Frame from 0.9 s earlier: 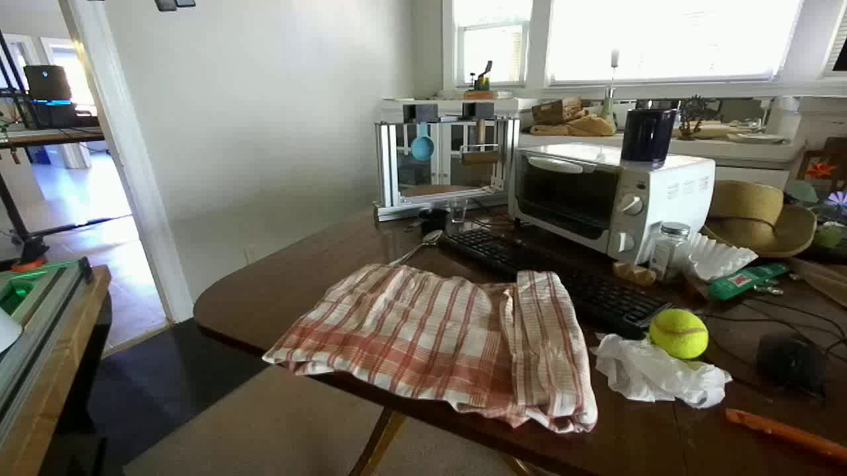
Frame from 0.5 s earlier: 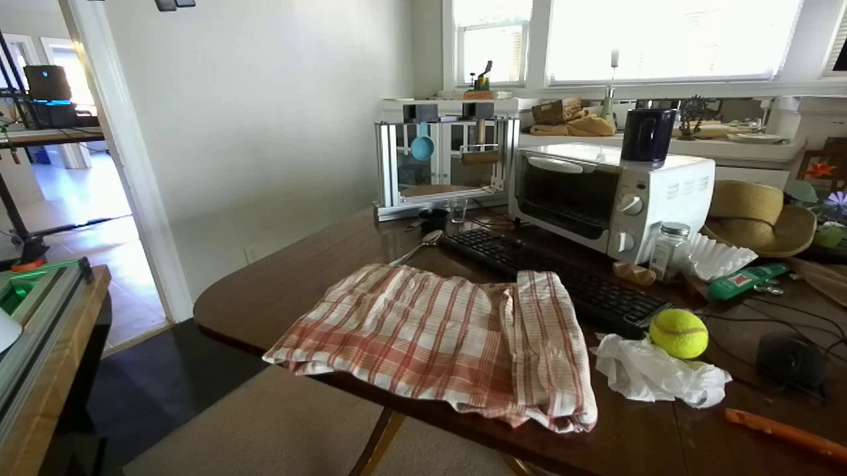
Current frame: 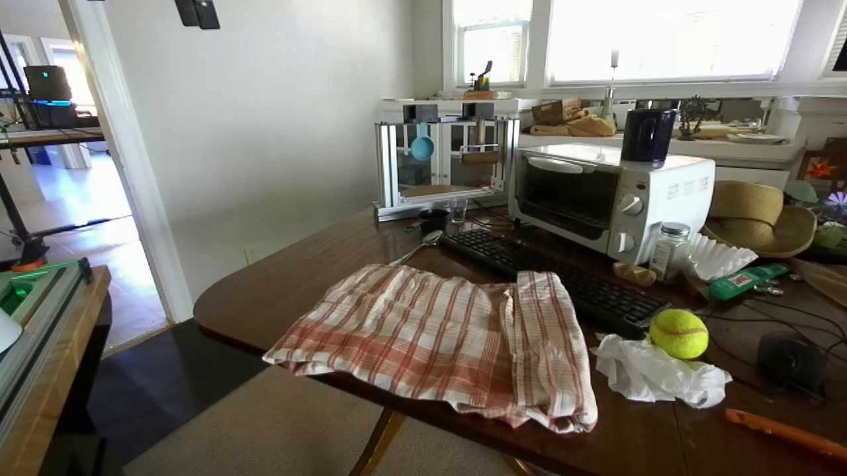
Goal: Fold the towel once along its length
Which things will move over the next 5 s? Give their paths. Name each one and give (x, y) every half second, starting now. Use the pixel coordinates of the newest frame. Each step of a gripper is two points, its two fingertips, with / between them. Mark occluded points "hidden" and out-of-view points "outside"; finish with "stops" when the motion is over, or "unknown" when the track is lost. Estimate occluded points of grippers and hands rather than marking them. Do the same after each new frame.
gripper: (212, 31)/(195, 29) (318, 97)/(294, 88) (441, 160)/(399, 159) (454, 173)/(411, 170) (465, 191)/(418, 180) (535, 271)/(470, 246) (589, 359)/(512, 321) (595, 371)/(518, 331) (592, 389)/(515, 345) (595, 418)/(520, 366) (603, 428)/(534, 377)

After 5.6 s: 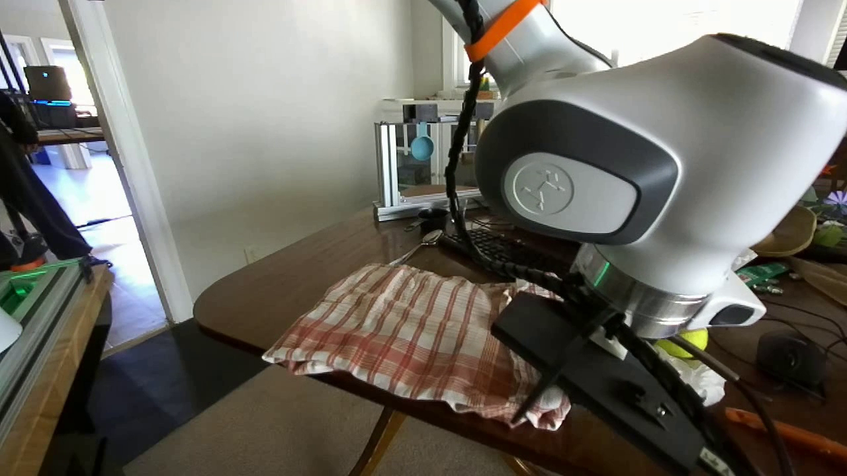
red and white plaid towel: (435, 344) (424, 335) (410, 322) (391, 304) (372, 302) (354, 300) (344, 297) (341, 297) (315, 293) (296, 300) (294, 302)
gripper: (563, 412)/(544, 397) (546, 357)/(533, 348) (468, 277)/(458, 270) (397, 235)/(388, 231) (362, 227)/(353, 226) (327, 233)/(320, 232) (320, 230)/(313, 229) (317, 229)/(311, 228) (292, 231)/(286, 230) (269, 259)/(263, 258) (276, 262)/(259, 258)

